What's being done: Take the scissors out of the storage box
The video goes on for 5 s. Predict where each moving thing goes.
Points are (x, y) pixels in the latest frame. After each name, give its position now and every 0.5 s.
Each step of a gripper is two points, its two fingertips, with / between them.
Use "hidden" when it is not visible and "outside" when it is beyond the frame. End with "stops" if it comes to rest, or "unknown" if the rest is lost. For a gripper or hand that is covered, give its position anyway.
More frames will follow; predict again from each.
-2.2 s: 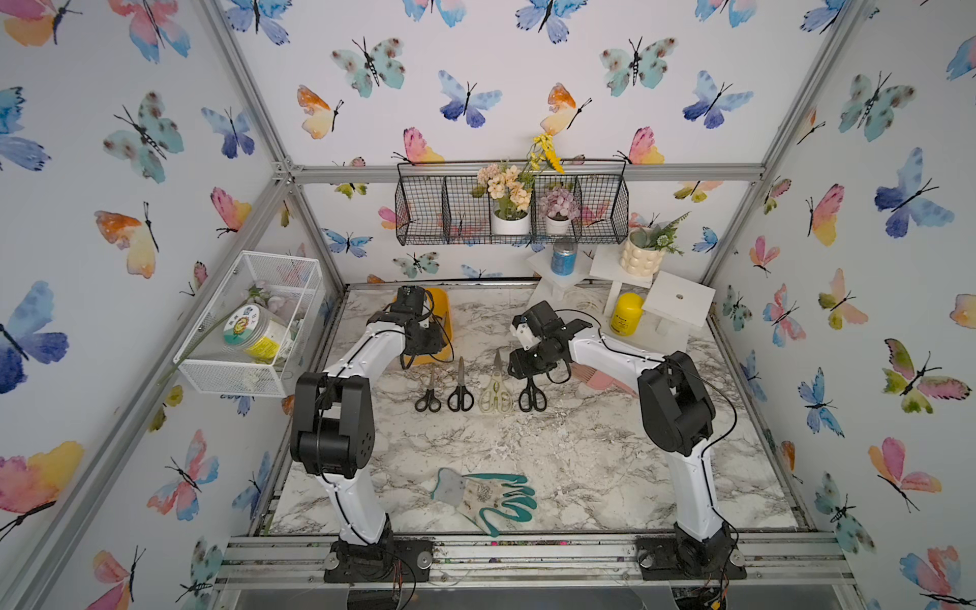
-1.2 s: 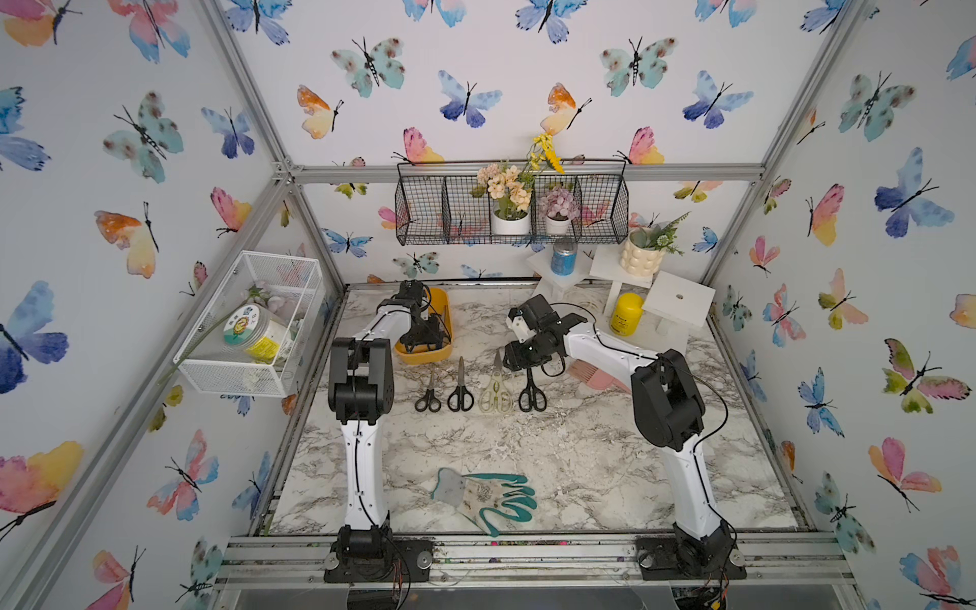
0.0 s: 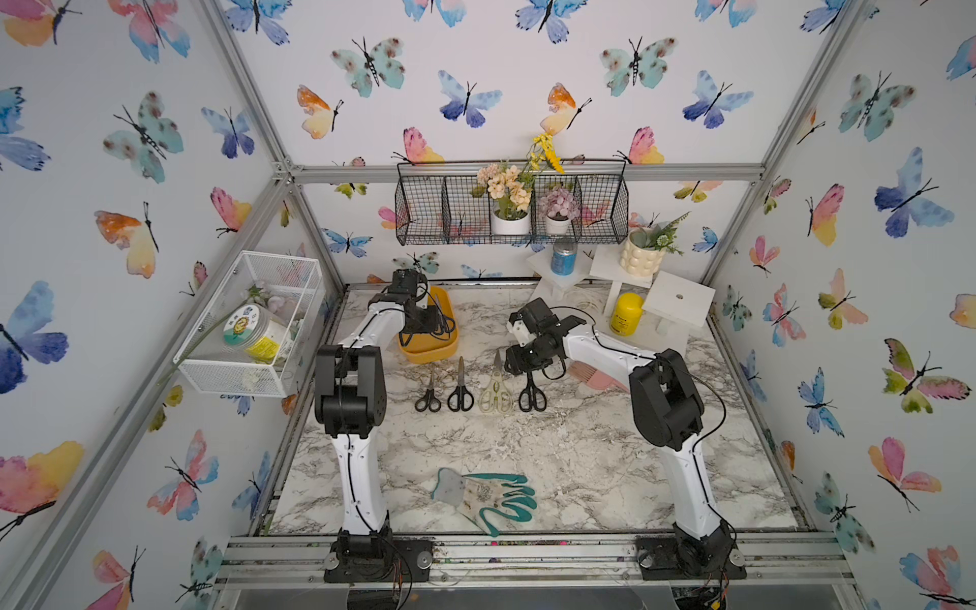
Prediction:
left gripper: (429, 326)/(435, 323) (415, 340)/(426, 336) (423, 339)/(436, 336) (424, 344)/(435, 341) (422, 335)/(431, 332) (419, 328)/(428, 325) (418, 337)/(430, 332) (421, 337)/(431, 333) (422, 326)/(434, 323) (425, 329)/(437, 327) (429, 335)/(439, 335)

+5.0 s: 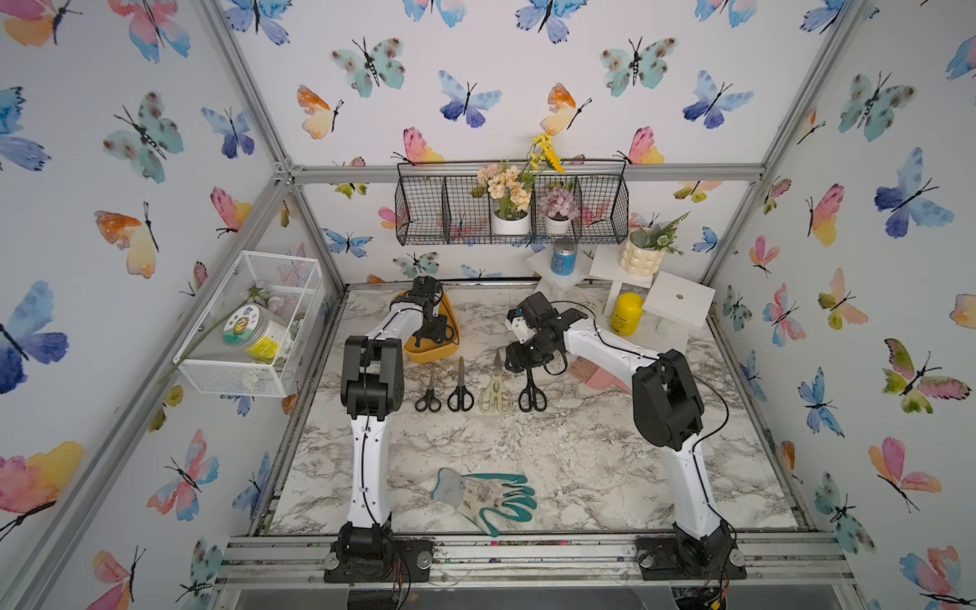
blue-handled scissors: (432, 334) (432, 334) hidden hidden hidden hidden (396, 389) stops
left gripper: (429, 335)/(439, 335) (430, 335)/(436, 335) (432, 320)/(438, 319) (414, 355)/(421, 354) (402, 392)/(408, 392) (395, 402)/(401, 402) (395, 399)/(401, 400) (394, 396)/(402, 398) (388, 364)/(401, 367) (399, 328)/(413, 328) (420, 321)/(434, 318)

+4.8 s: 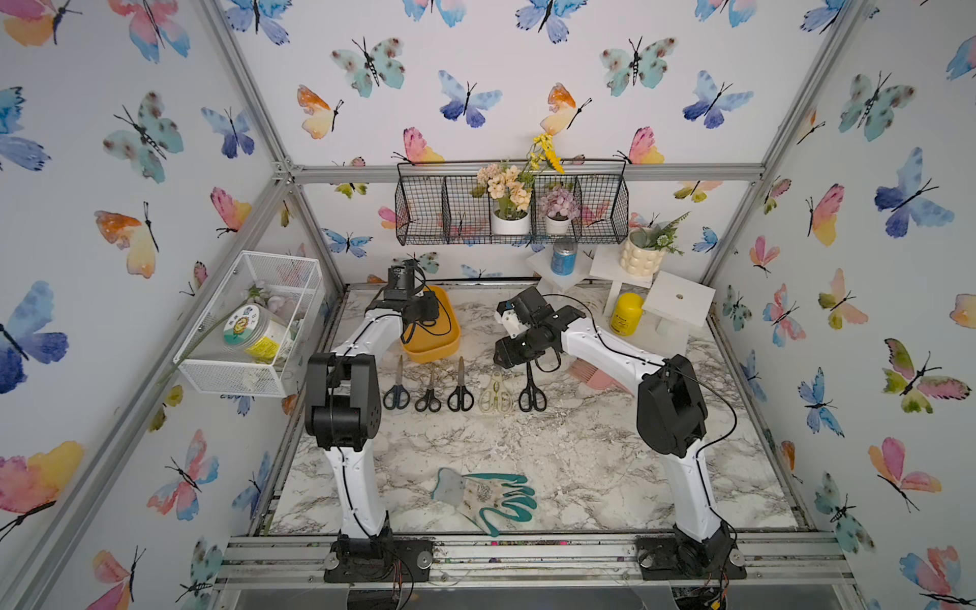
small black scissors: hidden hidden hidden hidden (427, 323) (430, 325) (430, 325) (431, 314) (385, 334) (367, 382) (365, 389)
left gripper: (421, 319)/(435, 317) (419, 325)/(433, 320) (420, 325)/(433, 320) (422, 324)/(434, 319) (422, 324)/(433, 320) (425, 326)/(432, 323) (425, 326)/(432, 323) (428, 317)/(434, 314) (388, 332)/(394, 330) (370, 379)/(376, 378) (363, 393)/(369, 393)

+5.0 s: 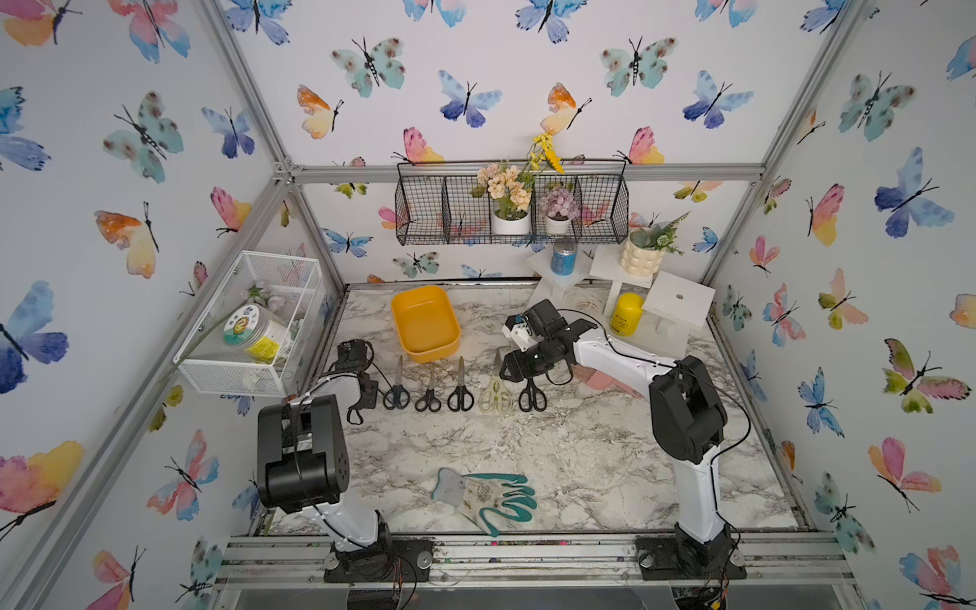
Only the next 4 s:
left gripper: (363, 393)/(369, 393) (362, 392)/(371, 392) (359, 388)/(373, 387) (374, 382)/(390, 381) (401, 377)/(417, 375) (428, 371)/(445, 370) (408, 373)/(426, 371) (398, 379)/(416, 377) (396, 384)/(415, 383)
right gripper: (499, 372)/(506, 381) (496, 371)/(504, 380) (493, 374)/(500, 383) (522, 372)/(530, 376) (575, 367)/(583, 361) (627, 362)/(635, 347) (636, 385)/(644, 364) (636, 394)/(645, 371) (636, 395)/(645, 371)

